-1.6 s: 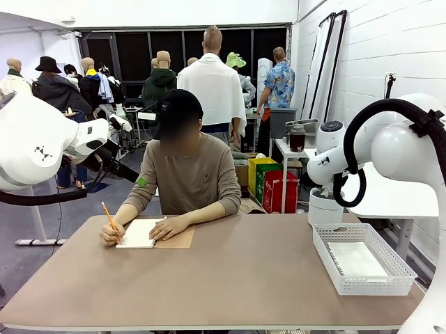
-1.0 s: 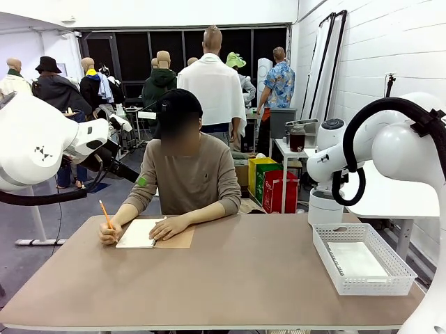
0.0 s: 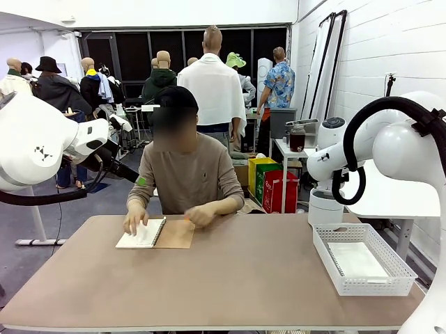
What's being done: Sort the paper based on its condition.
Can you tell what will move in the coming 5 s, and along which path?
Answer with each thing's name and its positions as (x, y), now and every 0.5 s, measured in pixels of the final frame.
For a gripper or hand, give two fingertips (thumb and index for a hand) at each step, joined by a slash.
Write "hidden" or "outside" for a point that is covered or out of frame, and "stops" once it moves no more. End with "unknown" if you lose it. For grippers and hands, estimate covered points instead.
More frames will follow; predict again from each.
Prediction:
white paper sheet: (140, 233) (140, 233) (141, 232) (143, 231) (144, 229) (150, 220) (164, 204) (176, 192) (173, 198) (173, 201) (177, 195)
orange pencil: (190, 216) (201, 226) (206, 231) (205, 231) stops
hand on the left: (145, 224)/(135, 234) (148, 231)/(142, 241) (152, 235)/(148, 245) (158, 232)/(151, 243) (164, 230)/(153, 241) (174, 219)/(166, 228) (187, 197)/(184, 204) (188, 179)/(186, 184) (176, 189)/(175, 194) (169, 195)/(168, 200) (173, 191)/(174, 197)
hand on the right: (186, 214)/(189, 219) (197, 223)/(202, 225) (198, 229)/(203, 231) (185, 229)/(185, 235) (172, 229)/(167, 239) (167, 230)/(160, 241) (167, 230)/(160, 241) (168, 226)/(162, 237) (175, 209)/(173, 215) (179, 202)/(178, 207) (184, 195)/(179, 200)
robot's right gripper: (339, 186)/(317, 186) (339, 186)/(317, 186) (328, 183)/(306, 183) (302, 183)/(281, 185) (290, 187)/(271, 190) (290, 187)/(271, 190) (273, 179)/(255, 180) (279, 175)/(262, 181) stops

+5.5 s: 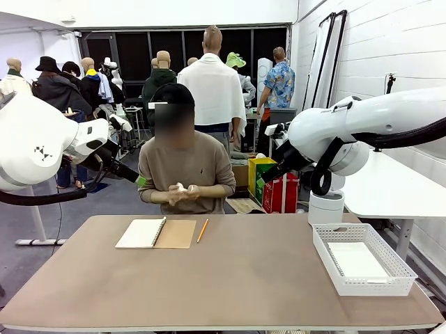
white paper sheet: (181, 189) (182, 190) (183, 190) (181, 189) hidden hidden hidden hidden (231, 248) (227, 251) (227, 251)
hand on the left: (177, 187)/(180, 194) (178, 187)/(181, 195) (180, 186)/(181, 196) (176, 180)/(179, 183) (178, 176)/(183, 180) (180, 173)/(186, 177) (176, 177)/(181, 183) (165, 191)/(167, 197) (161, 195)/(162, 200) (183, 200)/(183, 206) outside
hand on the right: (190, 187)/(179, 194) (187, 186)/(177, 195) (184, 184)/(176, 195) (182, 186)/(174, 193) (183, 184)/(172, 191) (184, 182)/(169, 189) (179, 182)/(169, 188) (200, 211)/(203, 221) (217, 215)/(227, 221) (200, 208)/(208, 214) (201, 212)/(208, 215)

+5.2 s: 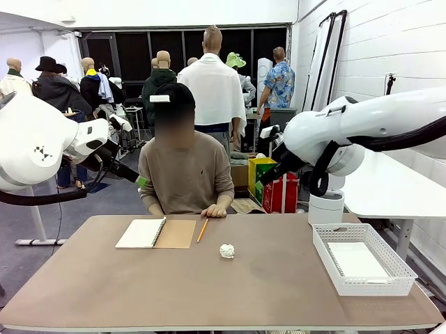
white paper sheet: (227, 251) (227, 251) (227, 251) (227, 251) (227, 251) (227, 251) (227, 251) (227, 251) (227, 251) (228, 251) (238, 237)
hand on the left: outside (183, 202)/(183, 209) (172, 207)/(175, 212) (166, 211)/(169, 214) (167, 211)/(168, 216) (168, 211)/(166, 217) (169, 210)/(167, 216) (170, 208)/(168, 213) (172, 207)/(170, 212) (172, 206)/(171, 212) (169, 208)/(169, 214)
hand on the right: (202, 213)/(208, 215) (202, 213)/(208, 215) (202, 212)/(208, 215) (196, 213)/(200, 217) (186, 214)/(187, 219) (176, 215)/(174, 221) (173, 214)/(171, 220) (173, 207)/(172, 212) stops
robot's right gripper: (274, 178)/(258, 186) (254, 193)/(240, 205) (248, 208)/(236, 221) (247, 208)/(235, 221) (243, 218)/(232, 231) (235, 233)/(224, 245) (236, 235)/(226, 247) (234, 239)/(225, 251) (234, 240)/(225, 252) (232, 244)/(226, 252) (230, 247)/(227, 250)

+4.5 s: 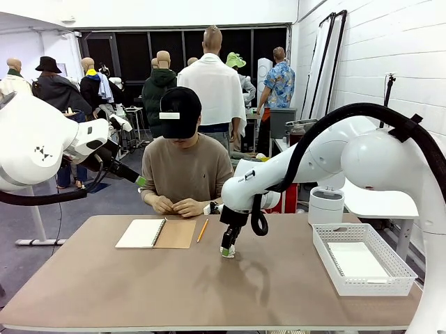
white paper sheet: (228, 251) (238, 237) (248, 222) (271, 207) (295, 195) (305, 193) (315, 190) (324, 188) (327, 187) (328, 192) hidden
hand on the left: (172, 206)/(171, 212) (169, 208)/(169, 214) (166, 211)/(167, 217) (171, 209)/(171, 215) (177, 207)/(176, 212) (178, 208)/(178, 213) (180, 209)/(181, 214) (180, 210)/(182, 215) (180, 211)/(182, 216) (172, 215)/(173, 220) outside
hand on the right: (174, 205)/(173, 209) (176, 207)/(175, 211) (177, 208)/(177, 212) (179, 208)/(178, 212) (181, 208)/(179, 211) (186, 210)/(184, 213) (192, 211)/(189, 215) (196, 212)/(193, 216) (195, 212)/(193, 216) (193, 213)/(192, 218) outside
robot's right gripper: (232, 244)/(226, 252) (230, 247)/(227, 250) (242, 229)/(238, 232) (287, 195)/(282, 198) (296, 194)/(290, 195) (299, 192)/(293, 194) (323, 188)/(316, 189) (329, 185)/(322, 185) (330, 182)/(324, 183) (332, 186)/(325, 186) (331, 190)/(324, 190)

